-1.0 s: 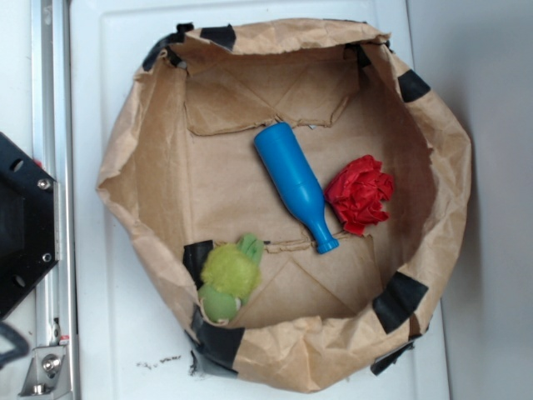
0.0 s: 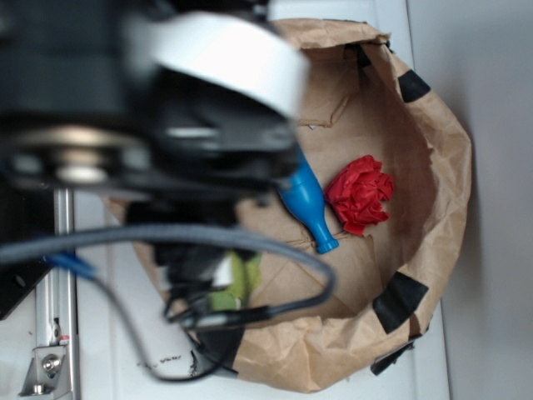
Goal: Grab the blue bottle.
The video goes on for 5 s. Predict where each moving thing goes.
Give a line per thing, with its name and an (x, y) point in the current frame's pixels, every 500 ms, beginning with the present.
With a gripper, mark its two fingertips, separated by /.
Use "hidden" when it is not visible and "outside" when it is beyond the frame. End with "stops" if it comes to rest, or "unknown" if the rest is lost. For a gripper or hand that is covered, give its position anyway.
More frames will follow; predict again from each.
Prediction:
blue plastic bottle: (294, 182) (294, 182) (294, 182) (294, 182) (294, 182) (294, 182) (294, 182) (294, 182) (299, 181) (308, 177) (308, 177)
red crumpled paper: (361, 194) (361, 194) (361, 194) (361, 194) (361, 194) (361, 194) (361, 194) (361, 194) (367, 199) (372, 198) (372, 198)
black robot gripper: (179, 208)/(187, 104) (242, 179)/(291, 104) (264, 154)/(350, 108) (271, 157)/(356, 118) (265, 169)/(346, 135) (260, 179)/(337, 148) (260, 179)/(337, 148) (265, 179)/(333, 152) (280, 183)/(318, 164) (291, 182)/(326, 162) (291, 182)/(326, 162)

